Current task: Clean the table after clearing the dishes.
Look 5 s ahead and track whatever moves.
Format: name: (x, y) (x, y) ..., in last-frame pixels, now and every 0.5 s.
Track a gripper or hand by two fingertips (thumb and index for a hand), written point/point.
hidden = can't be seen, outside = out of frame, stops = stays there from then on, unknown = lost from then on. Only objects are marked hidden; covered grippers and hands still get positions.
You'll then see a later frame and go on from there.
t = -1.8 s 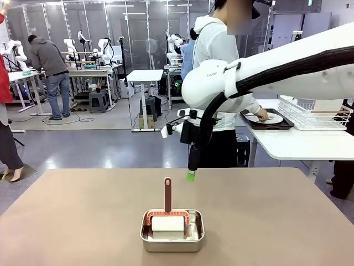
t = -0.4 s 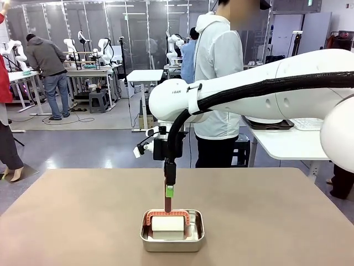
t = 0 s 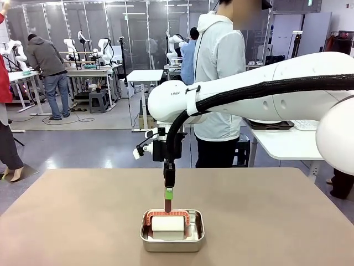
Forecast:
pink lint roller: (168, 213) (168, 213) (176, 202) (189, 183) (202, 165) (208, 166) (213, 168) (219, 180) (215, 189) (213, 193) (233, 194)
dark gray dish cloth: hidden hidden hidden hidden hidden hidden hidden hidden (259, 82) (263, 89) (263, 91)
metal utensil: hidden hidden hidden hidden (261, 116) hidden hidden hidden (269, 85) (266, 86) hidden
hand on the left: outside outside outside outside (287, 100)/(285, 104) outside outside outside (263, 86)/(264, 90) (257, 87)/(258, 91) outside
robot's right gripper: (168, 195)/(168, 198) (168, 196)/(168, 198) (168, 193)/(168, 195) (171, 172)/(170, 174) (206, 151)/(204, 151) (227, 157)/(224, 157) (221, 153)/(218, 153) (233, 169)/(229, 167) (225, 182)/(221, 179) (223, 187)/(219, 184) (239, 190)/(235, 186)

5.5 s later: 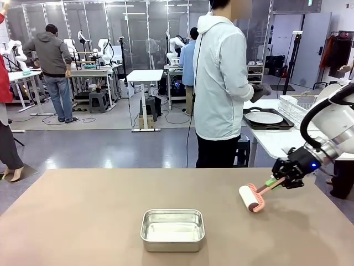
pink lint roller: (257, 194) (283, 193) (302, 190) (309, 175) (311, 172) (311, 172) (311, 172) (271, 167) (232, 163) (205, 169) (187, 184)
white plate: (264, 117) (264, 117) (264, 117) (264, 117) (263, 117) (254, 106) (257, 95) (263, 98) (269, 101) hidden hidden
dark gray dish cloth: (261, 91) hidden (241, 98) (240, 98) hidden (255, 90) (271, 93) (268, 92) (264, 92) (260, 93) (255, 94)
metal utensil: hidden (288, 79) (291, 91) hidden hidden hidden hidden hidden hidden hidden hidden
hand on the left: outside (285, 81)/(287, 85) (292, 85)/(292, 90) (290, 97)/(288, 103) (273, 118)/(270, 124) (268, 109)/(269, 114) (263, 91)/(264, 97) (265, 94)/(264, 100) (267, 97)/(264, 103) outside outside
robot's right gripper: (269, 189)/(266, 185) (295, 188)/(291, 184) (316, 182)/(311, 180) (321, 162)/(315, 161) (322, 161)/(316, 160) (322, 161)/(317, 160) (322, 161)/(317, 160) (310, 153)/(306, 152) (252, 136)/(250, 137) (194, 161)/(193, 164) (181, 169)/(181, 172)

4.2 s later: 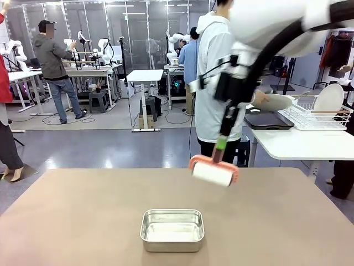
pink lint roller: (216, 161) (198, 175) (180, 190) (176, 207) (178, 215) stops
white plate: (271, 103) hidden hidden hidden (321, 105) (322, 104) stops
dark gray dish cloth: (263, 91) (258, 93) (254, 95) hidden hidden hidden hidden (249, 107) stops
hand on the left: (268, 99)/(264, 104) outside outside outside outside outside outside (233, 138)/(230, 144) (236, 137)/(231, 142) (239, 135)/(234, 140) (223, 134)/(218, 141)
robot's right gripper: (223, 145)/(221, 147) (186, 165)/(186, 167) (178, 171)/(177, 174) (177, 192)/(175, 195) (179, 201)/(178, 204) (181, 189)/(177, 201) (181, 176)/(177, 188) (181, 171)/(176, 184) (181, 170)/(176, 184) (181, 170)/(176, 184) (182, 156)/(174, 158)

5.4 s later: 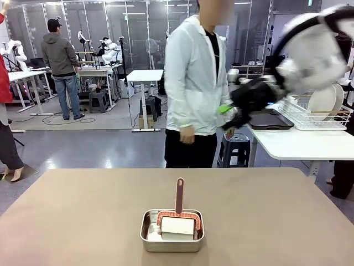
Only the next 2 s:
hand on the left: (194, 140)/(190, 145) (153, 143)/(151, 148) (125, 146)/(123, 151) (143, 152)/(142, 158) (151, 157)/(149, 163)
hand on the right: (227, 135)/(228, 139) (204, 141)/(206, 146) (185, 148)/(186, 153) (193, 156)/(194, 161) (209, 161)/(211, 167)
robot's right gripper: (220, 130)/(217, 113) (309, 136)/(315, 111) outside outside outside

